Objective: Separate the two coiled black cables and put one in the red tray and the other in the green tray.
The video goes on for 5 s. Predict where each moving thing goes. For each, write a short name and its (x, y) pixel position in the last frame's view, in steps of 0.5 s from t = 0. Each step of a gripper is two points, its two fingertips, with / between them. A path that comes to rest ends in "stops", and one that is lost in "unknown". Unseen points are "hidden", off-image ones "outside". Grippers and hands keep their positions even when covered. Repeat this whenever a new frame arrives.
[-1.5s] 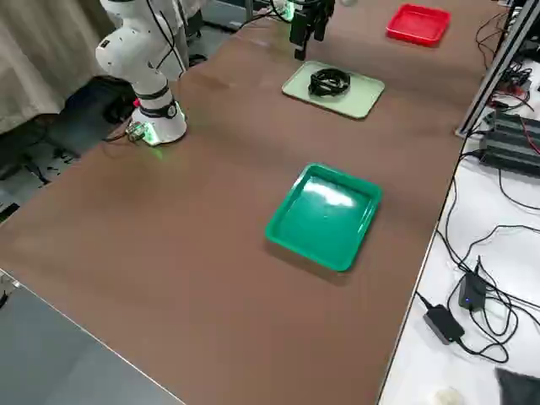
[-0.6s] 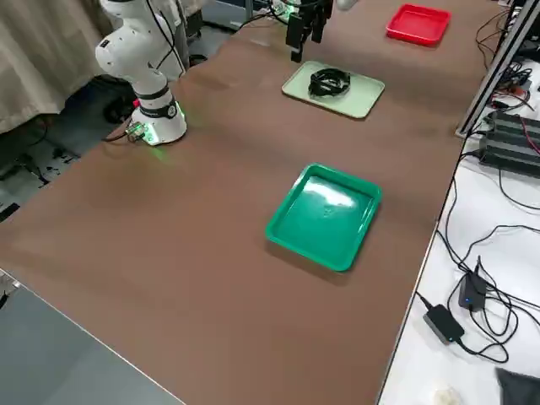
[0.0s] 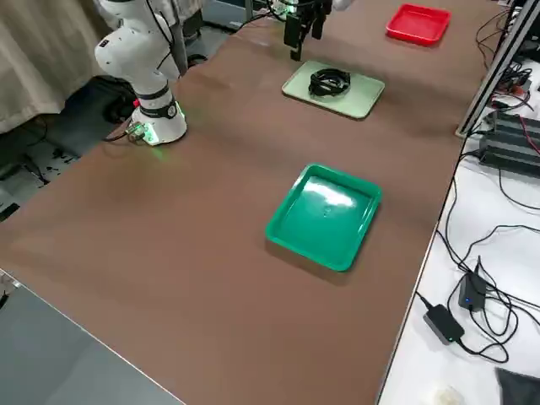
coiled black cable: (331, 80) (331, 80) (331, 80) (330, 81) (330, 82) (330, 82) (330, 82) (330, 82) (331, 81) (331, 81) (337, 70)
left gripper: (295, 59)/(316, 38) (301, 69)/(321, 51) (307, 79)/(326, 64) (308, 85)/(325, 72) (307, 87)/(321, 77) (308, 87)/(319, 79) (310, 87)/(317, 81) stops
right gripper: outside outside (336, 52)/(351, 59) (335, 58)/(350, 65) (334, 68)/(348, 75) (335, 71)/(347, 78) (336, 73)/(346, 78) (337, 74)/(345, 79) (338, 75)/(345, 79) (340, 75)/(345, 78) (346, 62)/(350, 64)

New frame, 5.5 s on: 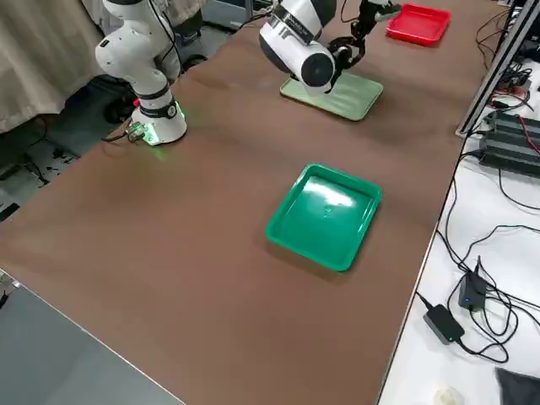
coiled black cable: (345, 52) (348, 36) (352, 20) (353, 11) (353, 14) (352, 17) (361, 17) (370, 16) (387, 13) (411, 7) (413, 6)
coiled black cable: (321, 76) (323, 71) (325, 67) (326, 64) (326, 64) (326, 64) (324, 80) (322, 95) (319, 127) (315, 175) (314, 191)
left gripper: (309, 81)/(313, 78) (310, 76)/(314, 73) (311, 72)/(316, 69) (312, 69)/(316, 66) (312, 69)/(316, 66) (312, 69)/(316, 66) (311, 85)/(315, 81) (310, 100)/(314, 97) (307, 131)/(311, 128) (302, 178)/(307, 174) (300, 193)/(305, 190)
right gripper: (354, 40)/(358, 42) (356, 25)/(361, 28) (359, 10)/(364, 13) (361, 3)/(365, 5) (360, 5)/(364, 7) (359, 7)/(364, 9) outside outside outside outside outside

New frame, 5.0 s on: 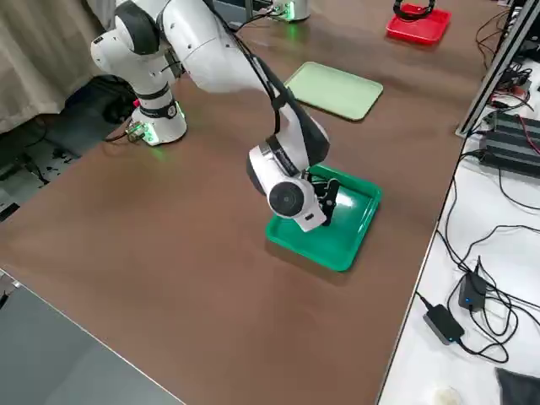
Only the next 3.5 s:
coiled black cable: (413, 6) (419, 3) (420, 7) (420, 13) (419, 18) stops
left gripper: (300, 193)/(305, 190) (300, 199)/(306, 193) (305, 181)/(314, 169) (313, 156)/(324, 138) (320, 132)/(335, 107) (314, 106)/(330, 81) (304, 80)/(322, 57) (294, 53)/(314, 33)

